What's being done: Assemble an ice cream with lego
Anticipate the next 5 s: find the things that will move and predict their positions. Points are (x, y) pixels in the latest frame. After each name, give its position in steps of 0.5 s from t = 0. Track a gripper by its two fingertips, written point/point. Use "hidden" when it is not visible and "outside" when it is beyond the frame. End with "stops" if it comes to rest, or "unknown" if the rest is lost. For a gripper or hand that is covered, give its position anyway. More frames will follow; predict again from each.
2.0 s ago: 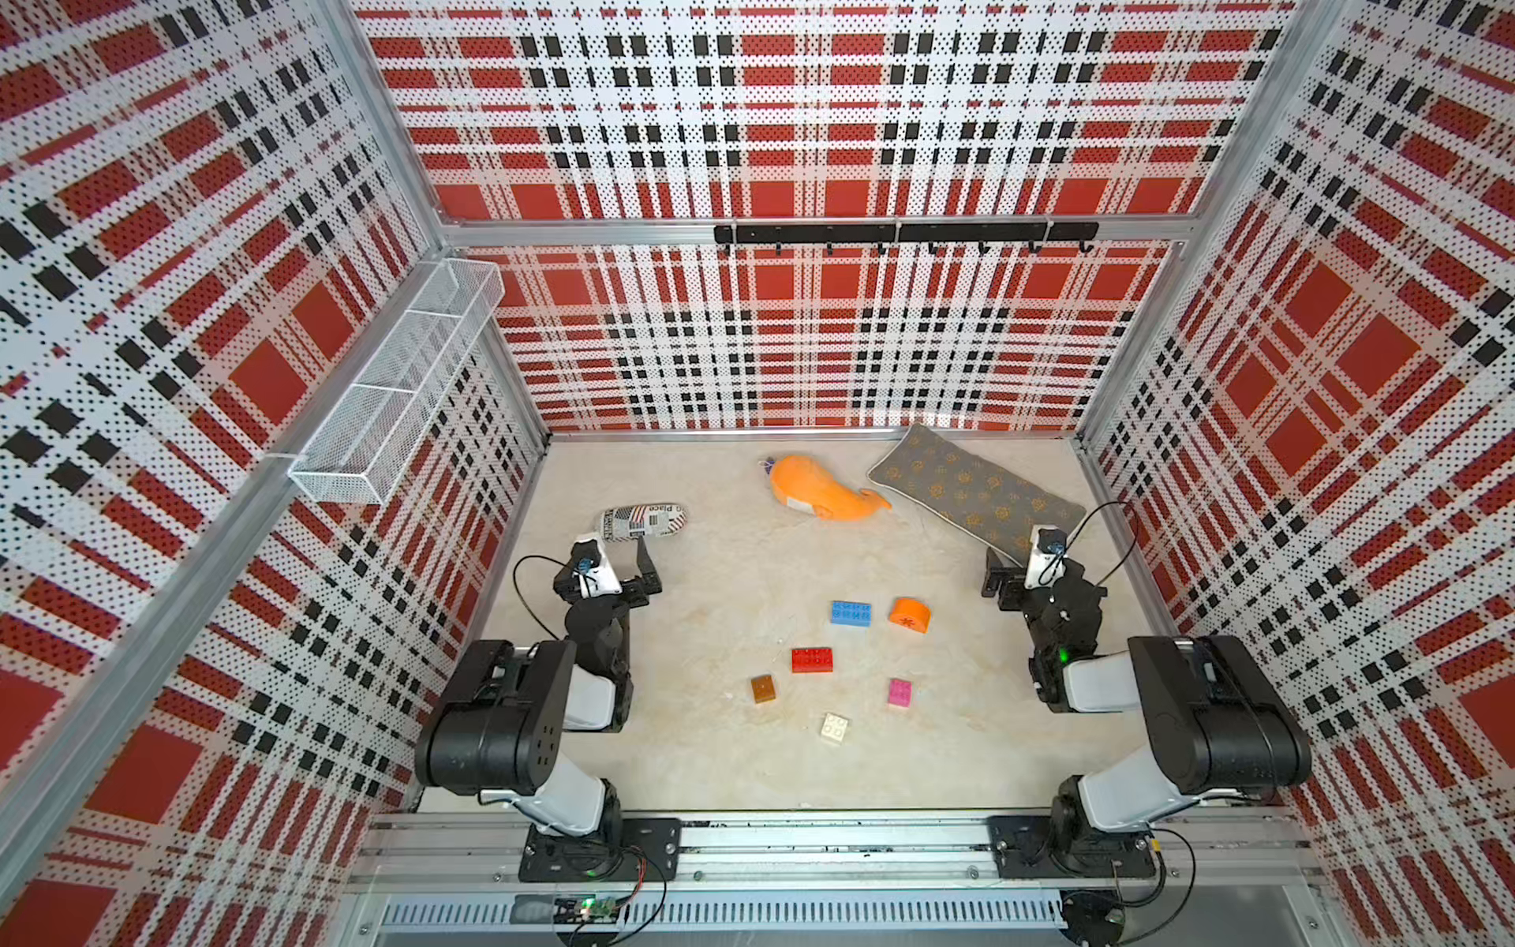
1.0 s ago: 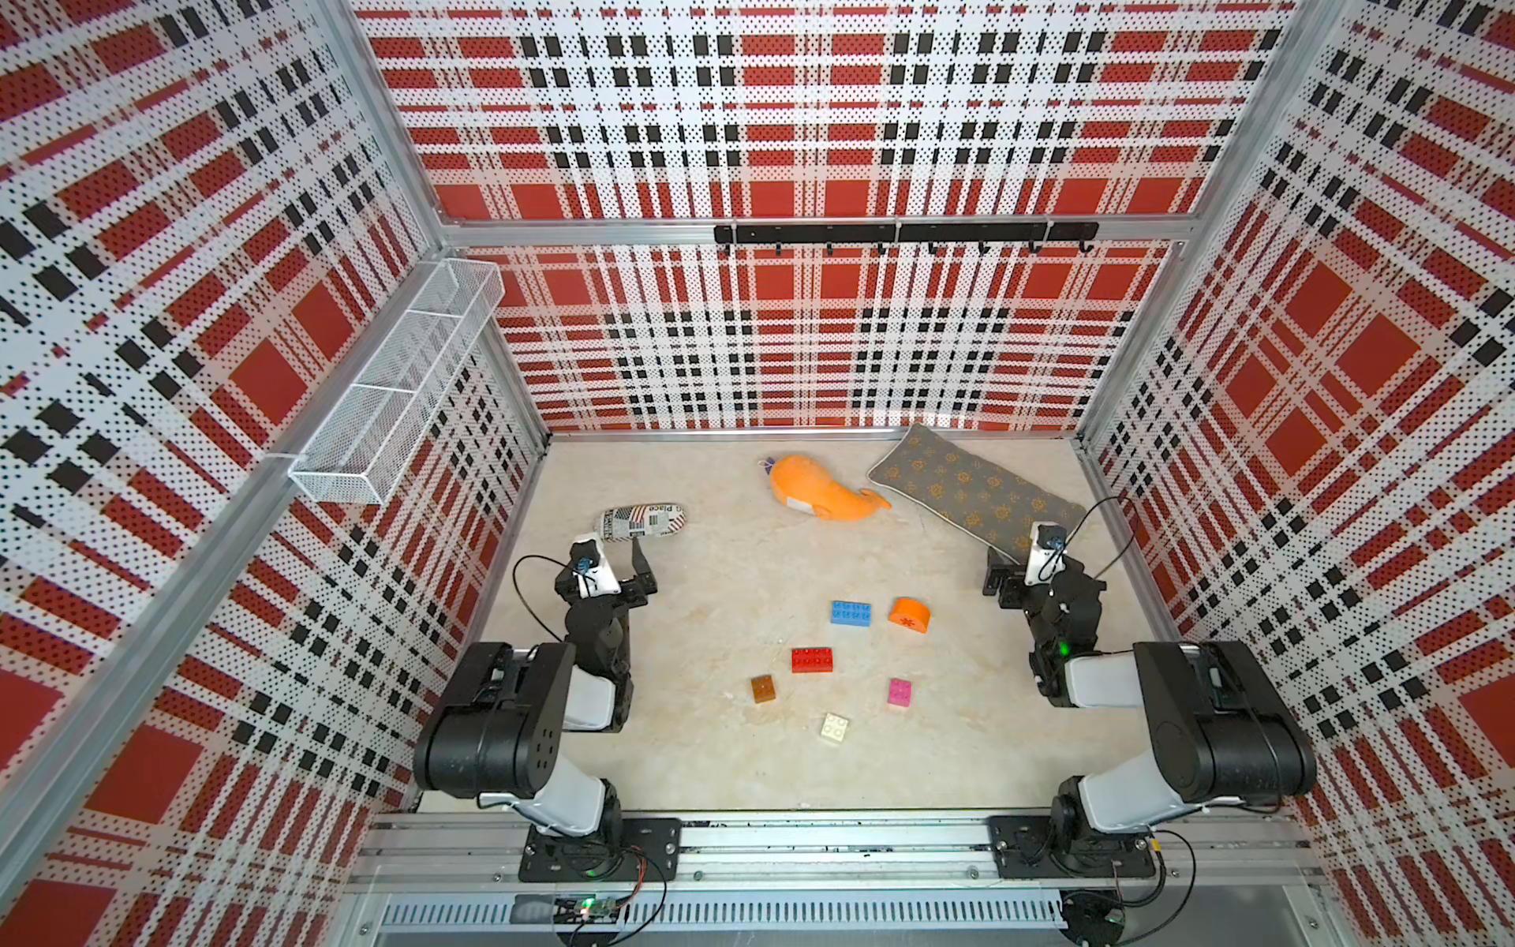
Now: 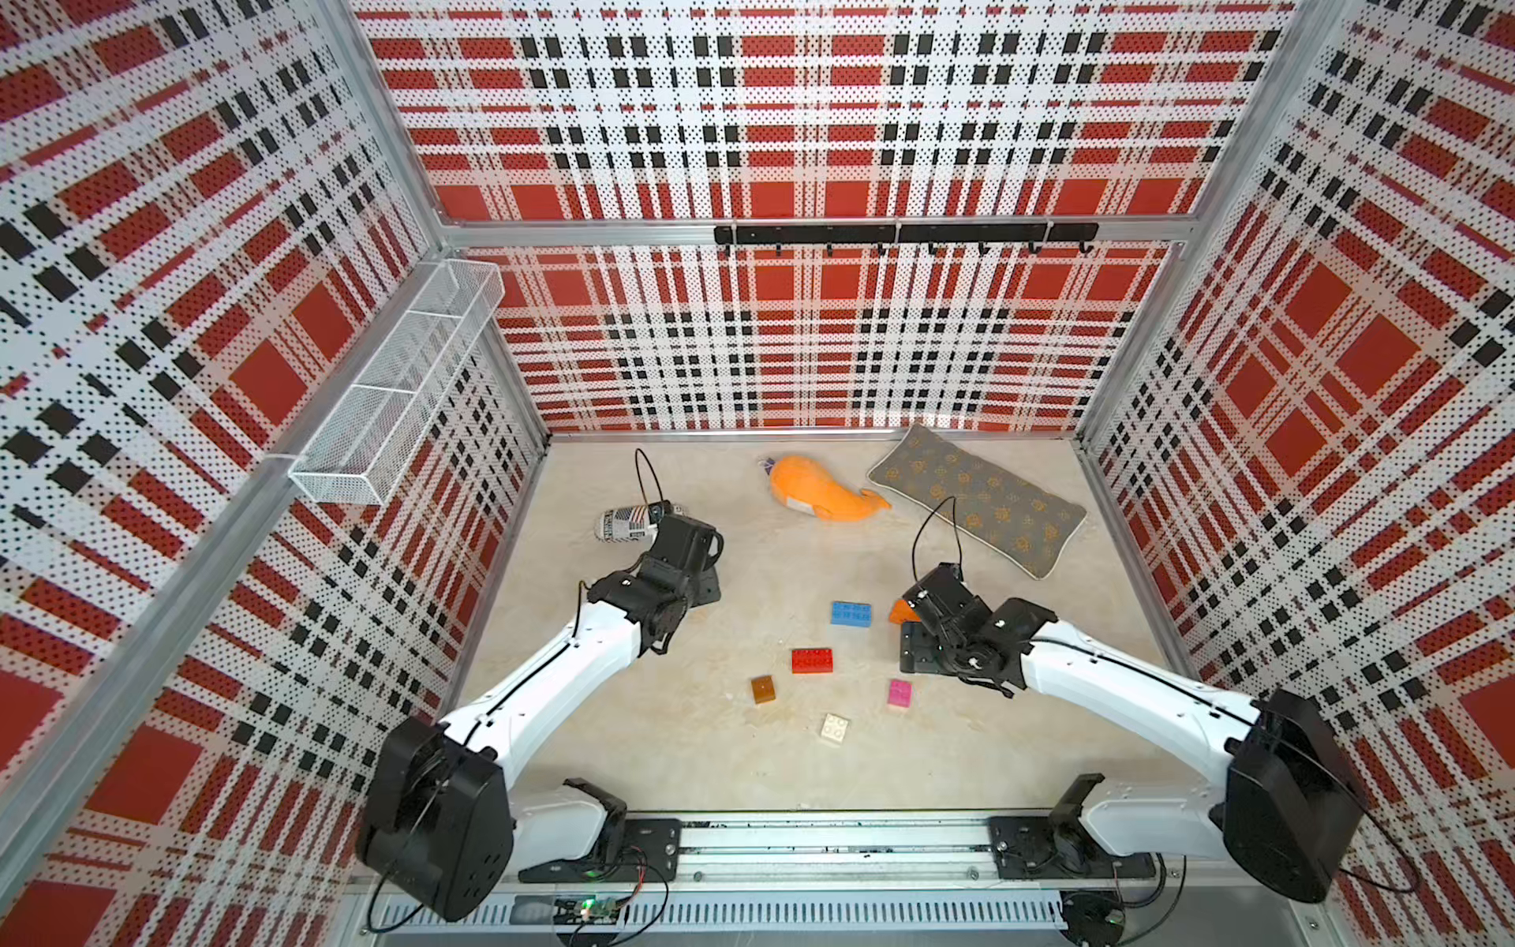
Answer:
robot's right gripper: (905, 648)/(956, 653) (887, 677)/(930, 683) (885, 679)/(918, 684) (884, 682)/(914, 687) (882, 685)/(913, 690) (883, 686)/(914, 690) (876, 683)/(926, 691) (883, 685)/(934, 692) (886, 685)/(931, 691) (885, 688)/(931, 694) (872, 679)/(928, 686)

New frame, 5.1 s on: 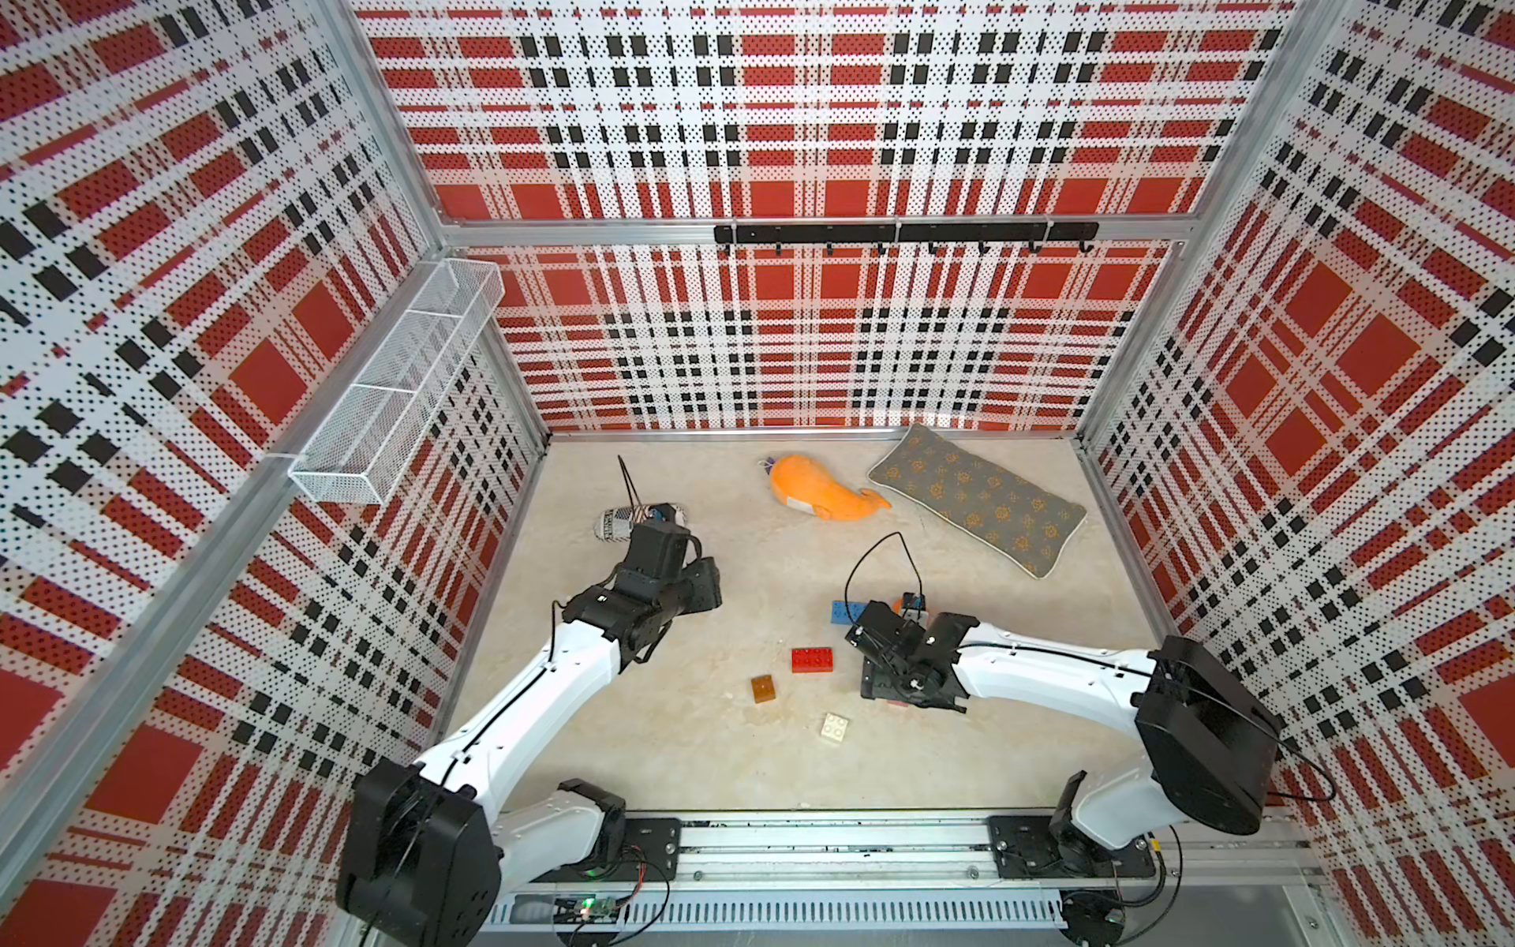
robot's left gripper: (678, 581)/(717, 574) (678, 581)/(717, 575) (679, 581)/(717, 574) (680, 581)/(719, 575) (679, 582)/(718, 575) (679, 581)/(718, 575) (676, 576)/(714, 569) (677, 570)/(714, 563) (657, 563)/(694, 554) stops
robot's right gripper: (874, 679)/(925, 686) (889, 686)/(904, 688) (875, 686)/(920, 692) (880, 690)/(915, 695) (884, 692)/(909, 695) (879, 684)/(900, 687) (859, 682)/(876, 670) (842, 711)/(851, 690) (822, 725)/(832, 705) (832, 735)/(841, 714) (832, 735)/(840, 714)

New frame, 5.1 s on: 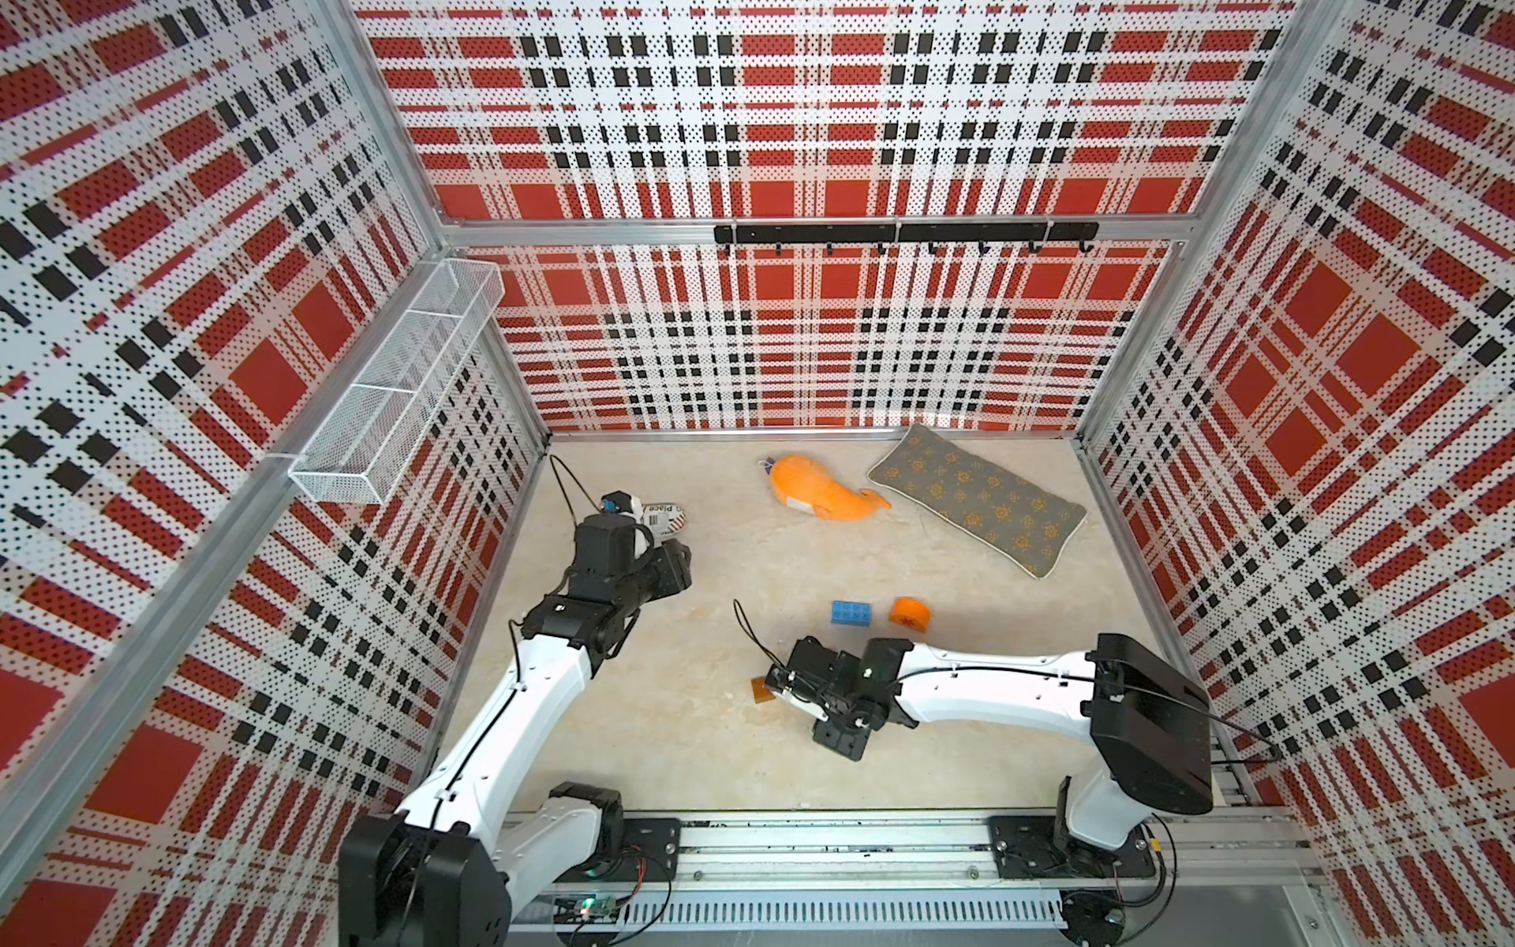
robot's left gripper: (652, 563)/(688, 552) (654, 564)/(690, 553) (656, 566)/(691, 555) (656, 568)/(692, 557) (655, 568)/(691, 557) (655, 568)/(690, 557) (654, 568)/(690, 557) (702, 579)/(737, 573) (740, 665)/(774, 657) (738, 698)/(772, 688) (748, 684)/(782, 673)
robot's right gripper: (832, 735)/(840, 714) (828, 738)/(837, 718) (816, 737)/(826, 718) (819, 717)/(833, 702) (839, 698)/(860, 692) (831, 694)/(852, 692) (823, 692)/(860, 690) (822, 658)/(868, 655) (889, 631)/(932, 631) stops

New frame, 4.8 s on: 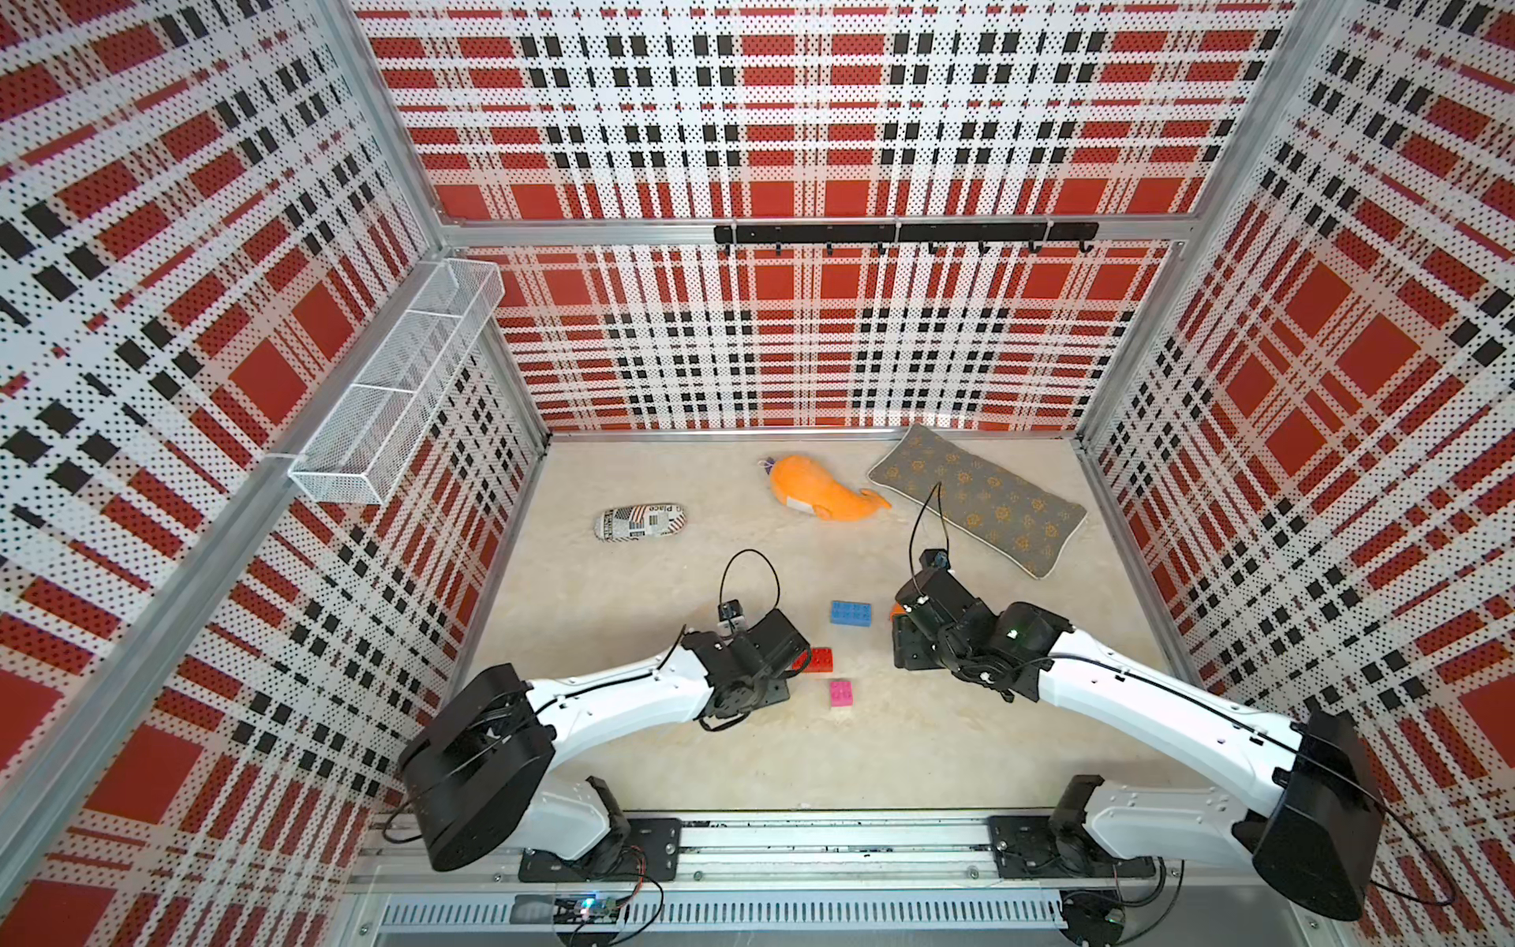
robot's left gripper: (741, 691)/(775, 680) (744, 690)/(778, 680) (746, 688)/(776, 680) (749, 687)/(776, 679) (751, 688)/(775, 682) (753, 690)/(774, 684) (775, 680)/(797, 676) (824, 683)/(847, 680) stops
robot's right gripper: (896, 634)/(939, 632) (904, 635)/(946, 634) (903, 636)/(945, 635) (902, 636)/(943, 635) (903, 639)/(945, 639) (903, 639)/(945, 639) (924, 626)/(966, 628) (965, 620)/(1007, 626) stops

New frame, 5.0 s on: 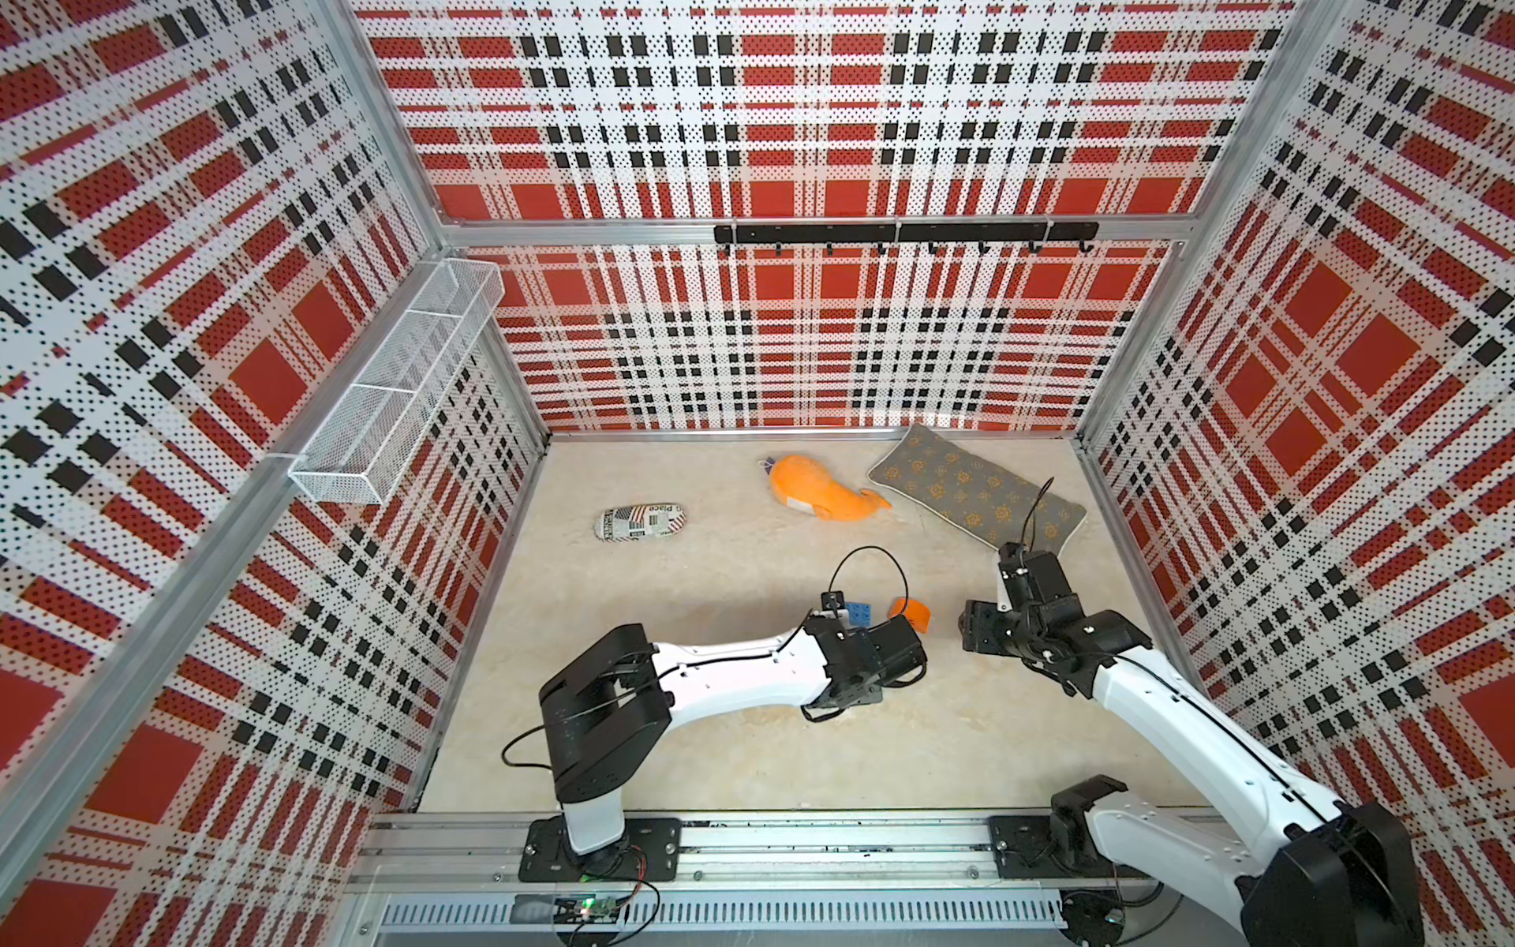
robot's left gripper: (829, 682)/(852, 680) (832, 683)/(854, 681) (831, 683)/(853, 681) (829, 684)/(852, 682) (830, 686)/(852, 683) (830, 686)/(853, 684) (830, 687)/(852, 685) (829, 687)/(854, 685) (826, 693)/(856, 692) (825, 681)/(860, 680) (754, 591)/(793, 587)
robot's right gripper: (962, 621)/(1003, 626) (962, 622)/(1003, 626) (962, 622)/(1003, 626) (962, 622)/(1003, 627) (962, 625)/(1003, 630) (962, 624)/(1003, 629) (962, 625)/(1002, 629) (962, 624)/(1003, 629) (962, 624)/(1003, 629) (952, 623)/(998, 625) (871, 598)/(904, 571)

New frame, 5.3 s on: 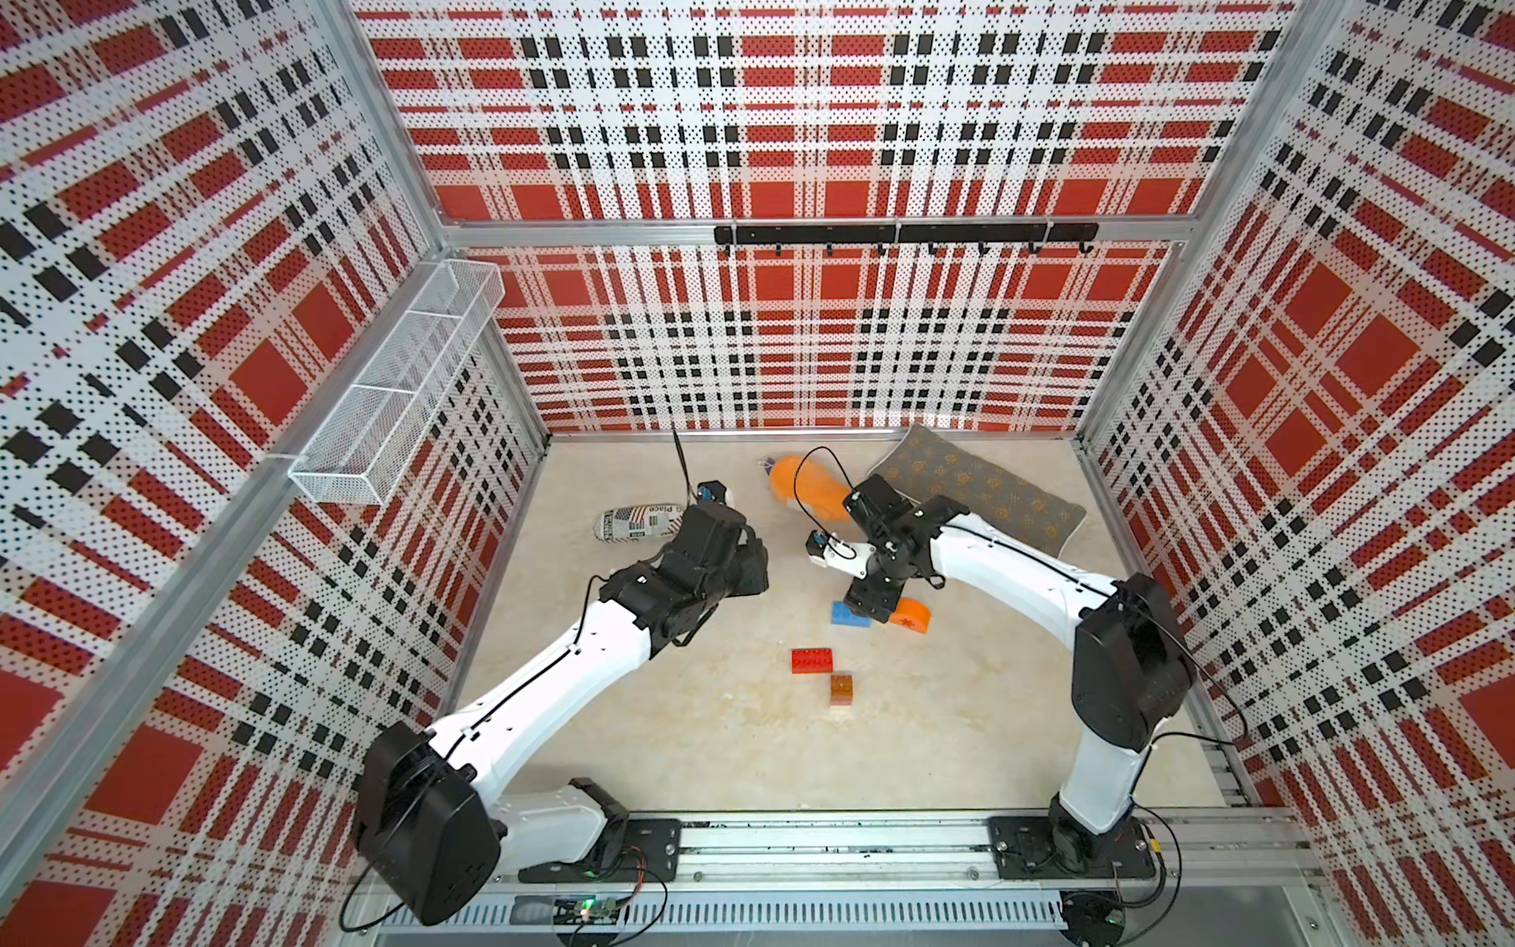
robot's left gripper: (730, 558)/(767, 555) (740, 547)/(770, 546) (739, 546)/(770, 545) (737, 548)/(768, 548) (735, 550)/(765, 550) (734, 550)/(765, 549) (734, 553)/(764, 552) (733, 554)/(764, 553) (733, 554)/(764, 553) (708, 547)/(737, 543) (664, 538)/(693, 532)
robot's right gripper: (855, 612)/(869, 575) (848, 629)/(854, 592) (842, 629)/(848, 595) (845, 620)/(849, 598) (849, 630)/(853, 611) (848, 628)/(851, 607) (845, 627)/(851, 600) (845, 628)/(850, 603) (846, 624)/(849, 608) (841, 611)/(845, 592) (842, 670)/(840, 649)

